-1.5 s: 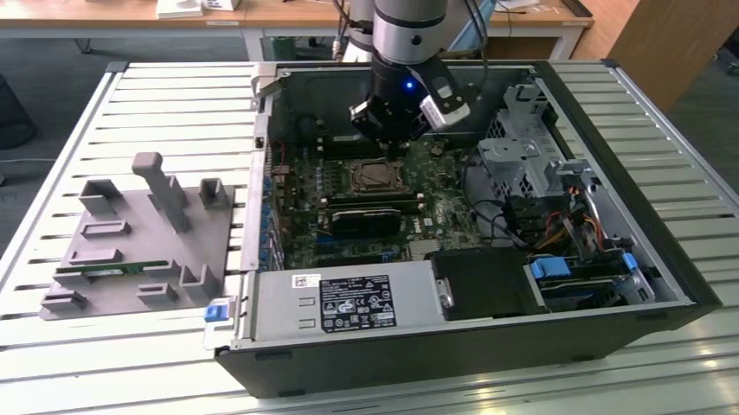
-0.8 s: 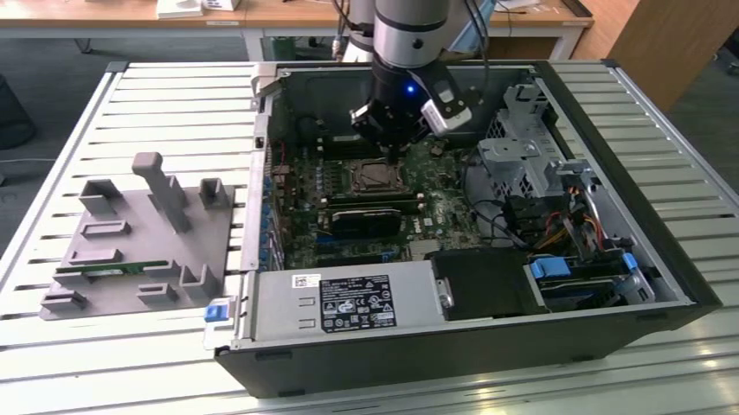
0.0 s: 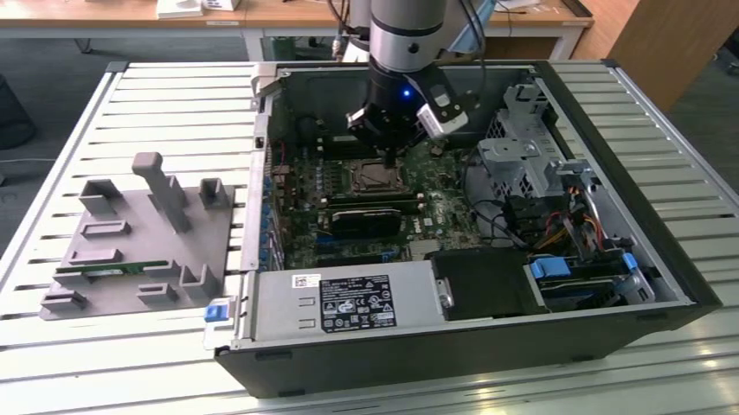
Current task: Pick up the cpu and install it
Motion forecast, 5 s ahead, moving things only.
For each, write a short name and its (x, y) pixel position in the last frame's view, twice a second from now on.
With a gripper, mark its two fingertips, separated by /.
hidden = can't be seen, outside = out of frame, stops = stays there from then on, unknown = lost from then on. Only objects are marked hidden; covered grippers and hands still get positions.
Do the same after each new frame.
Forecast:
gripper: (389, 169)/(389, 169) (385, 172)/(384, 172) (384, 177)/(384, 177) (378, 181)/(378, 181) (375, 185)/(374, 185) (370, 188)/(370, 188) (368, 192)/(368, 192) (367, 193)/(367, 193) (367, 193)/(367, 193) (364, 195)/(364, 195) (358, 196)/(357, 196)

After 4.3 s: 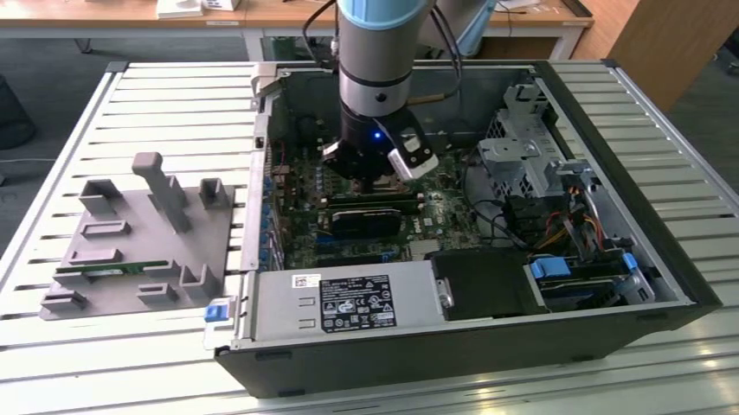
gripper: (367, 195)/(366, 195) (360, 194)/(359, 195) (356, 198)/(355, 198) stops

